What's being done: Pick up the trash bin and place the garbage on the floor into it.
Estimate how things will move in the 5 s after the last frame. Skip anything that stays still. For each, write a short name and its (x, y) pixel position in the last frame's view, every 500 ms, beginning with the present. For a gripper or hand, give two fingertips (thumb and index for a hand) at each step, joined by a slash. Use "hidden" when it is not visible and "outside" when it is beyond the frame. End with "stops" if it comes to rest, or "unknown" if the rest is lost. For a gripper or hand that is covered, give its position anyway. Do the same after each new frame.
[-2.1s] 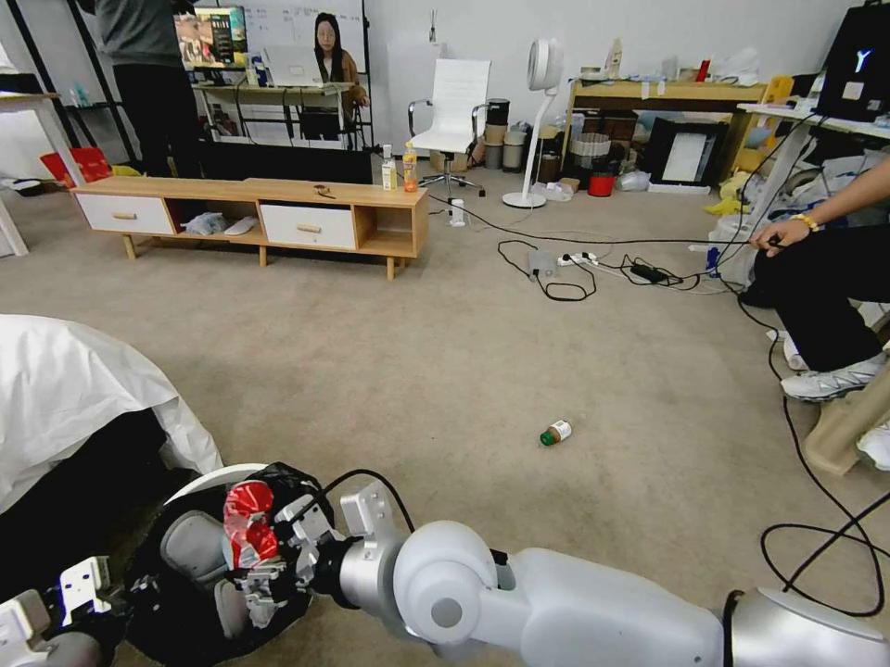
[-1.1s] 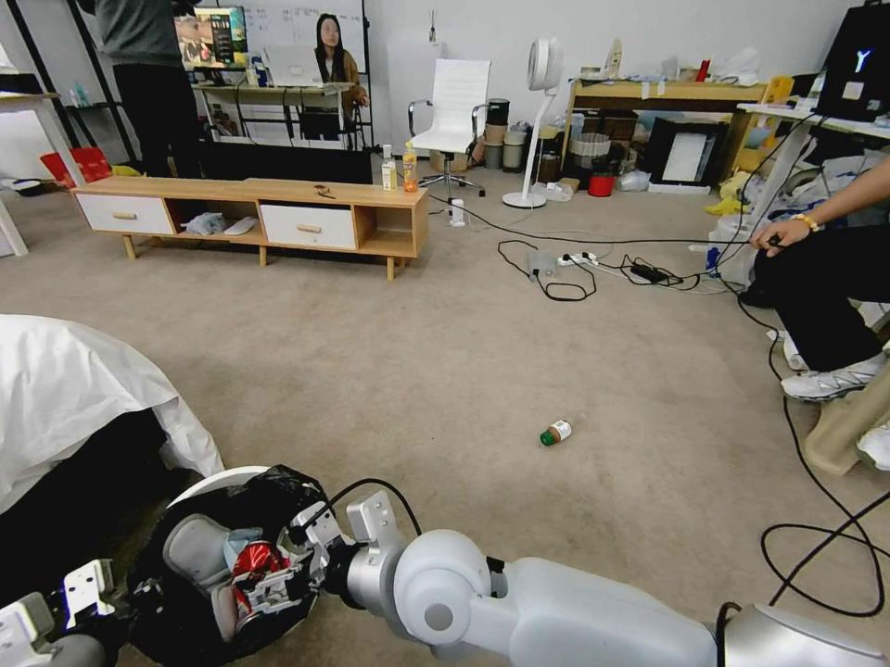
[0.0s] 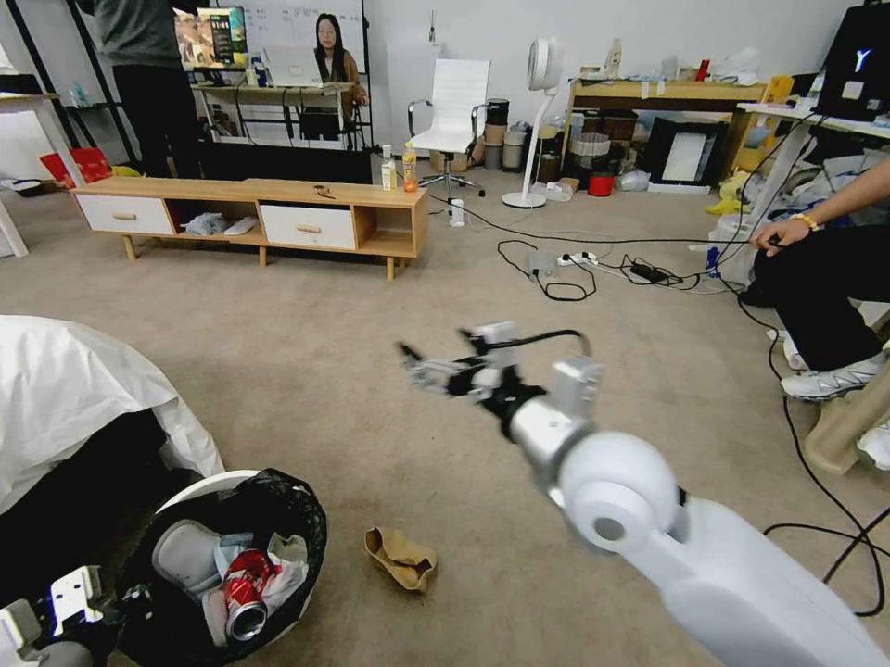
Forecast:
trash bin with black liner: (222, 572) (225, 574) (228, 575) (230, 574) (231, 572) (231, 572) (229, 576) (225, 580) (224, 584) (221, 586) (222, 591)
red soda can: (248, 595) (252, 598) (256, 601) (261, 602) (261, 600) (261, 600) (259, 604) (253, 609) (252, 613) stops
brown paper bag: (400, 559) (400, 559) (400, 559) (403, 558) (411, 557) (428, 556) (446, 554) (455, 554) stops
clear bottle with green cap: hidden hidden (562, 429) (565, 431) (570, 432) hidden hidden hidden (634, 449) stops
human hand with bracelet: (769, 253)/(761, 250) (769, 253)/(761, 250) (769, 253)/(761, 250) (776, 255)/(767, 253) (792, 258)/(784, 255) (834, 265)/(824, 262) (875, 275)/(864, 271) outside outside outside outside
robot's left gripper: (150, 584)/(151, 583) (149, 588)/(150, 587) (152, 593)/(154, 593) (159, 593)/(160, 592) (158, 591)/(159, 590) (158, 592)/(159, 591) (156, 596)/(157, 596) (146, 607)/(148, 606) (150, 602)/(152, 601) (146, 604)/(148, 604) (148, 613)/(150, 612)
robot's right gripper: (478, 329)/(416, 341) (627, 296)/(556, 295) (681, 354)/(599, 357) (657, 401)/(578, 407) (650, 402)/(573, 407) (646, 403)/(570, 409) (633, 400)/(560, 407) (598, 389)/(530, 399) (521, 437)/(464, 451) (472, 503)/(419, 524) (489, 522)/(441, 541)

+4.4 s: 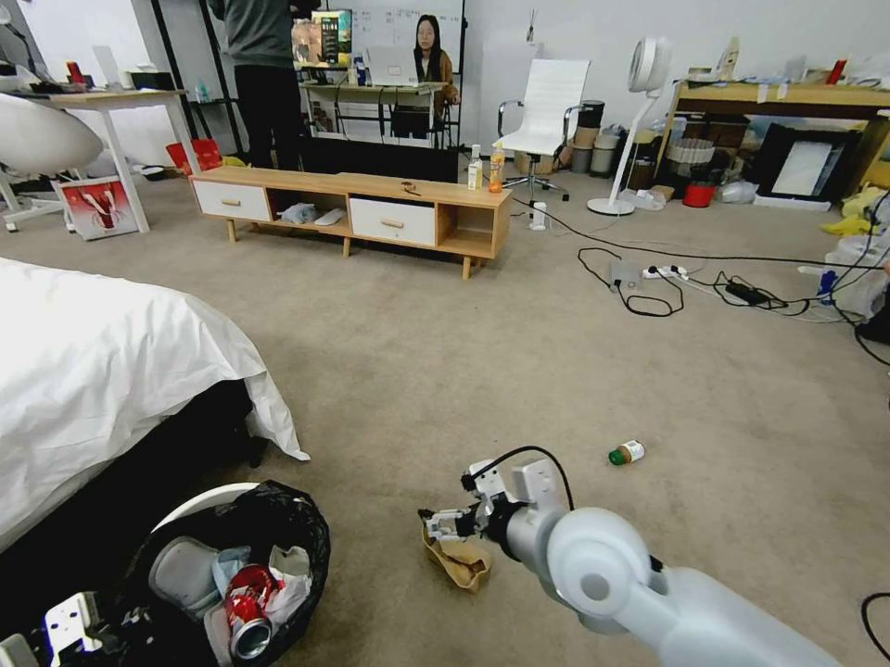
trash bin with black liner: (221, 585) (222, 590) (222, 595) (224, 597) (224, 599) (225, 602) (227, 604) (228, 601) (231, 592) (232, 574) (235, 557)
red soda can: (249, 611) (250, 616) (251, 620) (253, 622) (253, 625) (254, 629) (256, 631) (257, 627) (260, 617) (261, 599) (264, 578)
brown paper bag: (456, 554) (456, 554) (456, 554) (456, 554) (456, 554) (456, 554) (456, 553) (460, 541) (470, 514) (456, 409) (359, 343)
robot's left gripper: (148, 604)/(149, 603) (147, 612)/(148, 611) (150, 616)/(151, 615) (154, 617)/(156, 616) (154, 620)/(156, 619) (156, 624)/(157, 623) (157, 627)/(159, 626) (159, 623)/(160, 622) (162, 610)/(163, 609) (162, 592)/(163, 591) (164, 567)/(165, 566)
robot's right gripper: (475, 496)/(421, 516) (485, 520)/(436, 539) (475, 528)/(430, 548) (457, 539)/(413, 558) (467, 547)/(426, 566) (480, 554)/(441, 573) (474, 562)/(450, 574) (457, 562)/(457, 562) (468, 528)/(468, 528) (453, 429)/(453, 429) (338, 351)/(338, 352)

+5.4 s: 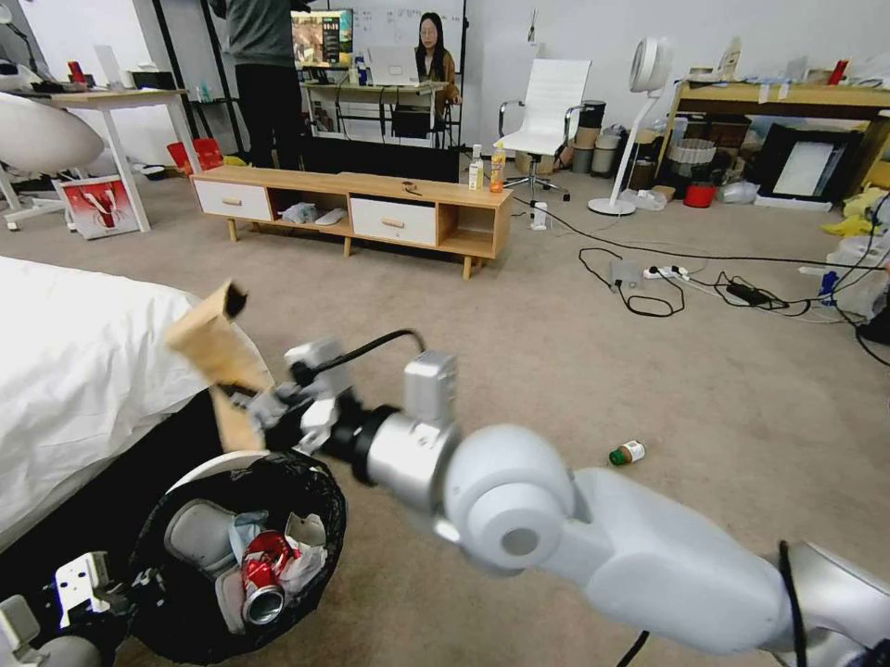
red soda can: (264, 577) (263, 575) (264, 575) (264, 577) (263, 580) (261, 583) (259, 587) (256, 588) (249, 592) (253, 599) (264, 592)
brown paper bag: (225, 367) (203, 460) (232, 502) (251, 516) (265, 527) (270, 532) (275, 537) (275, 538) (267, 541) (271, 546) (284, 541)
robot's left gripper: (164, 563)/(165, 562) (164, 560)/(165, 559) (166, 561)/(167, 560) (168, 563)/(169, 562) (169, 564)/(170, 563) (168, 567)/(169, 566) (167, 570)/(169, 569) (163, 569)/(164, 568) (149, 573)/(150, 572) (150, 580)/(151, 579) (163, 569)/(164, 569)
robot's right gripper: (218, 399)/(217, 399) (208, 482)/(207, 482) (237, 522)/(237, 523) (258, 541)/(258, 541) (276, 540)/(269, 545) (294, 512)/(250, 541) (302, 472)/(235, 511) (381, 347)/(314, 367) (555, 240)/(490, 242) (704, 255)/(620, 256) (816, 373)/(703, 369)

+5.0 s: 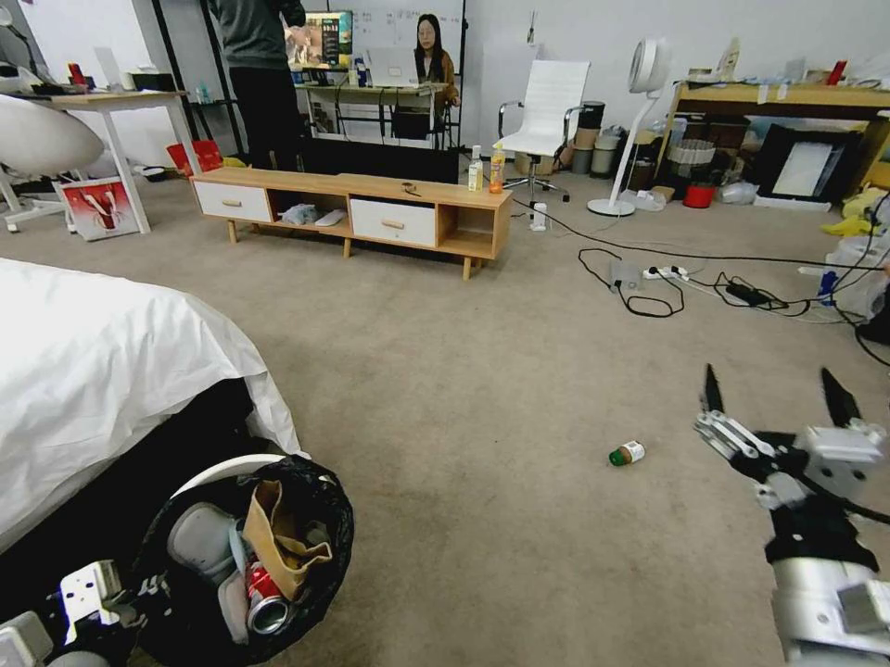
trash bin with black liner: (242, 563) (250, 553) (254, 555) (258, 557) (261, 559) (257, 559) stops
brown paper bag: (284, 541) (292, 531) (296, 533) stops
clear bottle with green cap: (634, 449) (634, 449) (616, 444) (598, 439) (579, 434) (553, 432) (527, 430) (515, 442) (525, 479) (528, 494) (530, 508)
human hand with bracelet: outside outside outside outside (788, 267)/(781, 261) (746, 261)/(739, 255) (704, 255)/(697, 248) (690, 259)/(683, 252) (720, 280)/(712, 273) (730, 289)/(722, 282) (740, 297)/(731, 290)
robot's left gripper: (163, 569)/(164, 569) (174, 552)/(176, 551) (182, 551)/(184, 551) (186, 552)/(187, 551) (187, 554)/(189, 554) (184, 556)/(186, 555) stops
robot's right gripper: (816, 373)/(703, 369) (836, 415)/(719, 404) (760, 431)/(663, 427) (757, 435)/(662, 430) (762, 435)/(666, 429) (758, 434)/(663, 429) (745, 433)/(653, 430) (739, 433)/(648, 431) stops

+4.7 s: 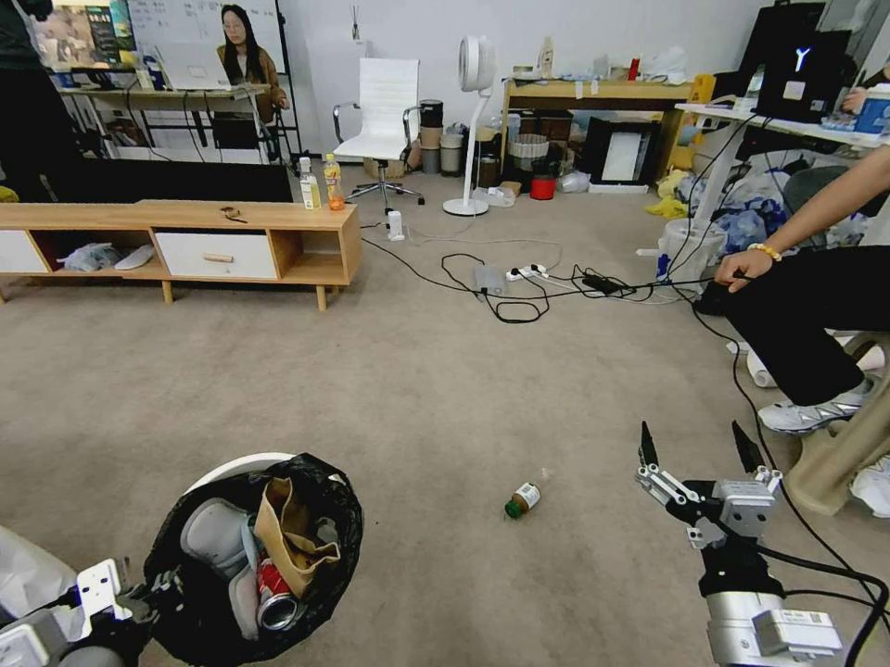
trash bin with black liner: (253, 560) (254, 561) (254, 561) (254, 560) (254, 561) (249, 567) (239, 578) (231, 587) (228, 591) stops
red soda can: (275, 588) (276, 588) (277, 589) (277, 588) (277, 589) (270, 596) (260, 606) (252, 616) (249, 620) stops
brown paper bag: (295, 538) (295, 538) (296, 538) (296, 538) (295, 539) (288, 546) (278, 556) (270, 566) (267, 570) stops
clear bottle with green cap: (527, 496) (531, 516) (535, 535) (541, 563) stops
human hand with bracelet: (731, 290)/(723, 283) (745, 302)/(736, 294) (759, 313)/(750, 304) (780, 331)/(769, 321) stops
robot's left gripper: (178, 561)/(180, 560) (180, 561)/(181, 561) (180, 561)/(182, 560) (182, 561)/(183, 560) (182, 562)/(184, 561) (176, 570)/(178, 569) (164, 581)/(166, 581) (157, 594)/(158, 593) (151, 602)/(152, 601) stops
robot's right gripper: (735, 432)/(645, 430) (737, 432)/(647, 431) (737, 431)/(647, 430) (734, 430)/(645, 428) (728, 429)/(642, 427) (678, 469)/(610, 455) (602, 520)/(548, 492) (580, 552)/(534, 519) (555, 558)/(515, 525) (562, 561)/(523, 530) (568, 569)/(530, 537)

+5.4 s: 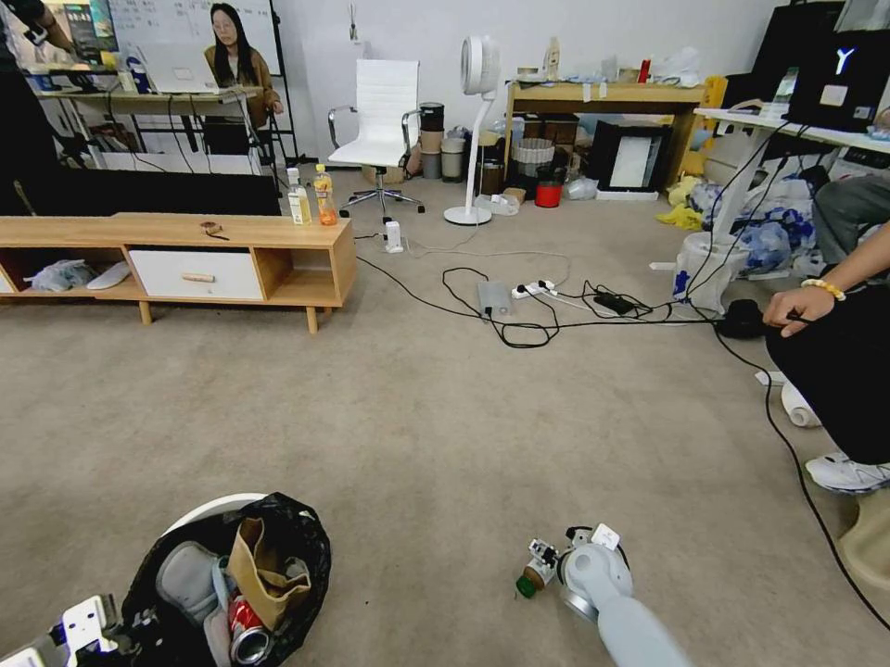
trash bin with black liner: (227, 595) (228, 595) (228, 595) (231, 593) (232, 591) (233, 575) (233, 556) (241, 552) stops
red soda can: (248, 625) (249, 625) (249, 625) (252, 623) (253, 618) (257, 604) (259, 583) (266, 581) (268, 580) stops
brown paper bag: (266, 574) (267, 574) (267, 574) (270, 572) (271, 568) (274, 554) (275, 533) (283, 529) (287, 528) stops
clear bottle with green cap: (542, 568) (542, 568) (544, 572) (547, 575) (558, 554) (555, 456) (481, 350) (366, 313) (253, 385) (213, 435) (209, 465)
human hand with bracelet: (784, 335)/(773, 324) (784, 335)/(773, 324) (769, 333)/(758, 322) (766, 332)/(755, 321) (782, 333)/(770, 322) stops
robot's left gripper: (152, 604)/(154, 603) (153, 605)/(155, 604) (154, 604)/(156, 603) (158, 602)/(160, 601) (159, 598)/(160, 597) (162, 584)/(163, 584) (159, 564)/(160, 563) (168, 558)/(170, 558) (174, 554)/(175, 553) stops
robot's right gripper: (572, 580)/(534, 549) (569, 588)/(532, 558) (557, 584)/(532, 566) (553, 586)/(535, 573) (560, 555)/(548, 547) (561, 453)/(547, 449) (488, 346)/(472, 345) (350, 295)/(330, 301) (242, 373)/(221, 389) (207, 433)/(186, 451) (215, 462)/(195, 480)

